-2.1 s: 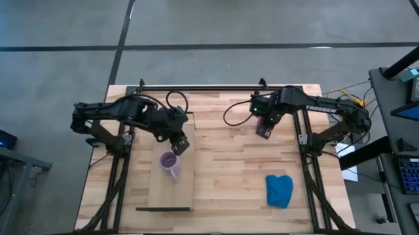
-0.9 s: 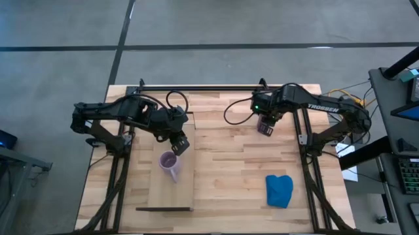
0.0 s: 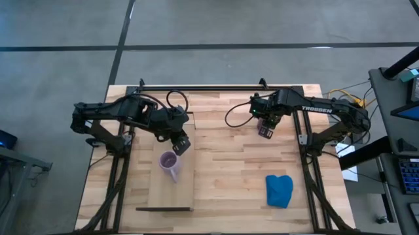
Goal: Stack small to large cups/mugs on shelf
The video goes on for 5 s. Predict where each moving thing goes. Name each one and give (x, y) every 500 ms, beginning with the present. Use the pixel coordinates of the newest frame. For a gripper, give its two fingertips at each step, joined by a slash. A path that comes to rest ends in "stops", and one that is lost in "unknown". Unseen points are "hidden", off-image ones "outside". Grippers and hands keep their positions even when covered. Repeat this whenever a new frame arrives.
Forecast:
purple ribbed tumbler: (264, 127) (252, 146) (233, 167) (220, 171) (211, 168) (207, 172) (206, 167) stops
robot's left gripper: (187, 135)/(188, 137) (187, 135)/(188, 137) (205, 137)/(205, 139) (204, 149)/(204, 152) (179, 144)/(179, 147) (178, 144)/(178, 147) (178, 144)/(178, 147) (186, 157)/(186, 160) (203, 172)/(203, 175) (205, 176)/(205, 178) (207, 178)/(207, 180)
robot's right gripper: (267, 124)/(268, 122) (258, 145)/(258, 145) (246, 171)/(246, 171) (231, 178)/(231, 178) (222, 174)/(222, 174) (216, 177)/(216, 175) (208, 178)/(207, 176) (229, 170)/(228, 167) (245, 161)/(244, 157) (250, 158)/(248, 155) (250, 159)/(248, 155)

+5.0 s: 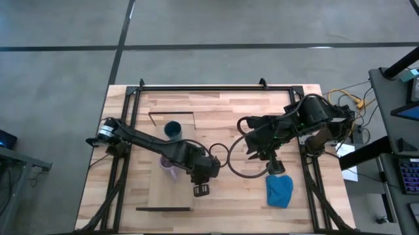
purple ribbed tumbler: (206, 167) (206, 170) (193, 187) hidden hidden hidden hidden hidden (167, 190) stops
robot's left gripper: (207, 178)/(207, 180) (207, 179)/(207, 179) (197, 185)/(197, 185) (179, 198)/(179, 198) (175, 194)/(175, 194) (175, 194)/(175, 195) (173, 200)/(176, 203) (169, 199)/(171, 203) (171, 181)/(173, 185) (171, 150)/(171, 150) (144, 116)/(144, 117)
robot's right gripper: (250, 159)/(248, 155) (250, 159)/(248, 155) (250, 159)/(248, 155) (248, 156)/(247, 152) (248, 156)/(247, 152) (248, 156)/(247, 153) (248, 156)/(247, 153) (248, 156)/(247, 153) (248, 156)/(247, 152) (249, 145)/(249, 144) (275, 118)/(275, 118)

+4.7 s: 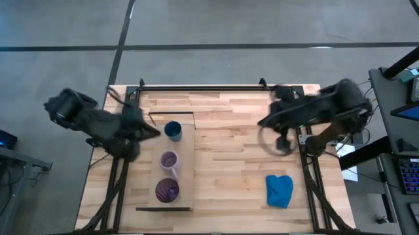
robot's left gripper: (163, 135)/(163, 135) (139, 111)/(139, 112) (139, 110)/(139, 110) (155, 125)/(155, 125) (138, 111)/(138, 112) (152, 130)/(152, 130) (159, 137)/(159, 137) (162, 140)/(162, 140) (163, 143)/(163, 143) stops
robot's right gripper: (256, 127)/(256, 127) (285, 114)/(285, 114) (291, 115)/(291, 115) (277, 129)/(277, 129) (277, 118)/(277, 118) (268, 132)/(268, 132) (265, 136)/(265, 136) (268, 139)/(268, 139) stops

